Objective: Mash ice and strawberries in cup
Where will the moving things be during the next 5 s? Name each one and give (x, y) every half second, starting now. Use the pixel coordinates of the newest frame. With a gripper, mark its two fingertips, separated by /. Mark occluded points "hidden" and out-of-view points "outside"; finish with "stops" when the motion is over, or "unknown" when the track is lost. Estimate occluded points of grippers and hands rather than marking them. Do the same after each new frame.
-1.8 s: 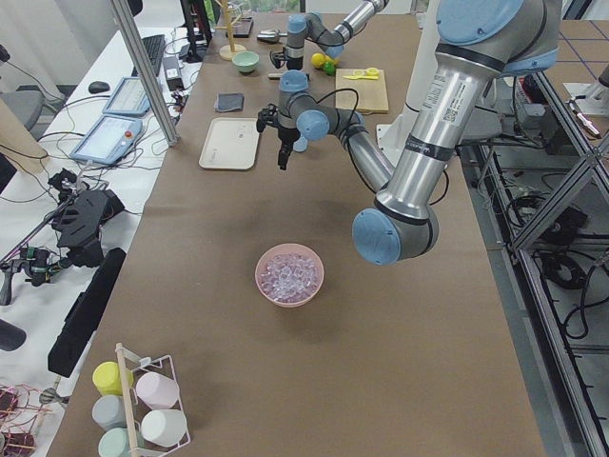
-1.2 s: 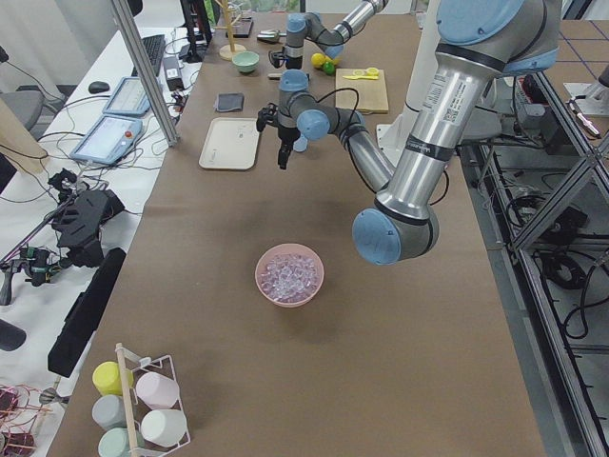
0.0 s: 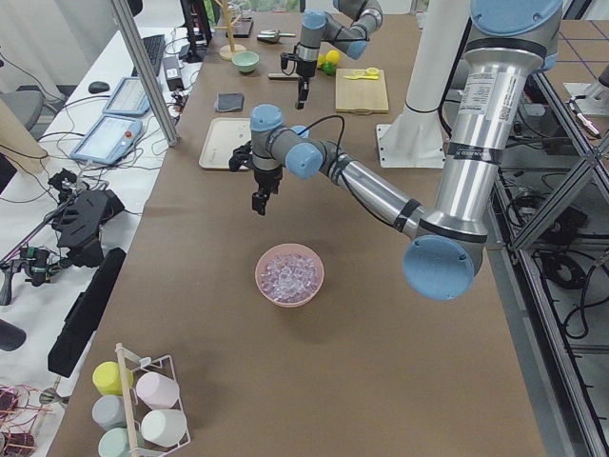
robot's left gripper: (262, 213)/(274, 194) (262, 216)/(274, 196) (262, 216)/(274, 197) (262, 216)/(274, 196) (250, 226)/(264, 206) (244, 246)/(260, 225) stops
robot's right gripper: (300, 108)/(299, 105) (302, 115)/(302, 111) (301, 121)/(300, 118) (299, 126)/(300, 118) (286, 106)/(286, 96) (282, 81)/(282, 71) (283, 73)/(285, 63) (281, 79)/(283, 69) (282, 81)/(284, 73) (282, 80)/(282, 77) (270, 72)/(271, 70)

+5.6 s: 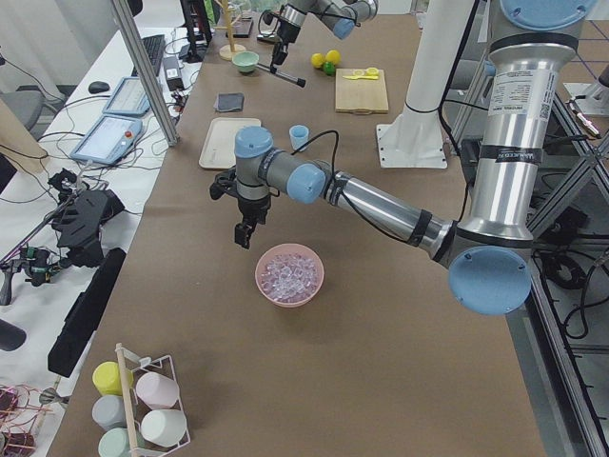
steel muddler with black tip: (281, 74) (284, 87) (285, 99) (283, 107) (284, 114) (284, 116) (282, 111) (281, 110) (283, 116) (281, 113) (275, 102)
robot's right gripper: (271, 73)/(271, 71) (276, 82)/(274, 81) (279, 92)/(277, 91) (275, 102)/(273, 101) (277, 111)/(275, 109) (277, 112)/(275, 111) (274, 101)/(271, 100) (277, 106)/(274, 105) (277, 113)/(275, 111) (278, 115)/(276, 113) (271, 100)/(268, 99)

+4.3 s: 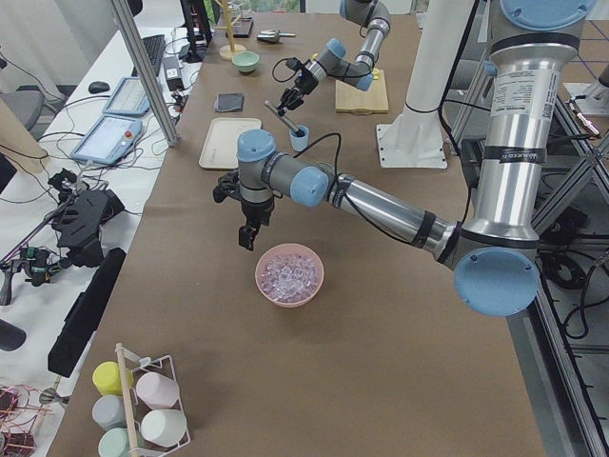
steel muddler with black tip: (285, 119) (278, 107) (275, 96) (276, 84) (278, 72) (283, 69) (288, 71) stops
robot's left gripper: (250, 249)/(265, 226) (250, 247)/(265, 225) (250, 247)/(265, 224) (249, 246)/(264, 224) (249, 246)/(264, 224) (248, 244)/(263, 222) (248, 242)/(263, 220) (249, 241)/(263, 219) (249, 242)/(264, 220) (249, 246)/(264, 223) (242, 260)/(257, 236)
robot's right gripper: (278, 115)/(276, 113) (276, 110)/(274, 108) (263, 88)/(261, 87) (256, 69)/(255, 67) (267, 68)/(267, 66) (277, 75)/(277, 72) (283, 76)/(283, 73) (284, 76)/(284, 74) (282, 76)/(283, 68) (275, 67)/(276, 58) (271, 53)/(273, 46)

